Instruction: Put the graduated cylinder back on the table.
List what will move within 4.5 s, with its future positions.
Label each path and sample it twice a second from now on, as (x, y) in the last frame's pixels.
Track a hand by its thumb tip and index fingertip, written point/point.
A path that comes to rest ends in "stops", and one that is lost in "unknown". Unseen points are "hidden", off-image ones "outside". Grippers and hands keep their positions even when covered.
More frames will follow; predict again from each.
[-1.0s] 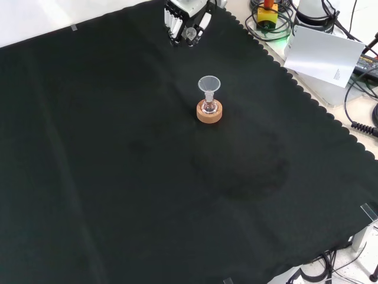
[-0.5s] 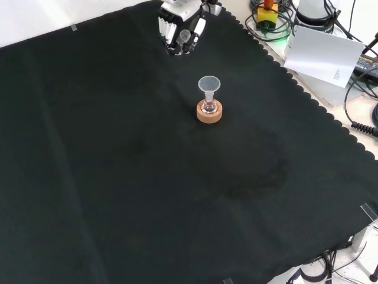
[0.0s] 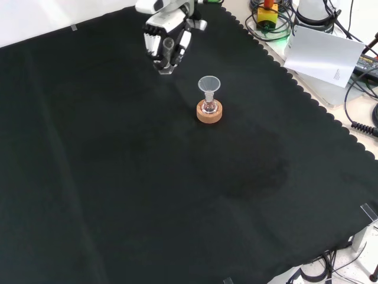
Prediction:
clear graduated cylinder: (167, 56) (157, 67) (148, 77) (140, 87) (139, 91) (138, 95) (138, 97) stops
white robot hand: (174, 64)/(158, 63) (164, 74)/(149, 73) (154, 84)/(140, 83) (146, 93)/(132, 91) (146, 98)/(132, 96) (145, 102)/(130, 101) (145, 103)/(130, 102) (145, 103)/(131, 103) (146, 101)/(128, 101) (146, 96)/(119, 95)

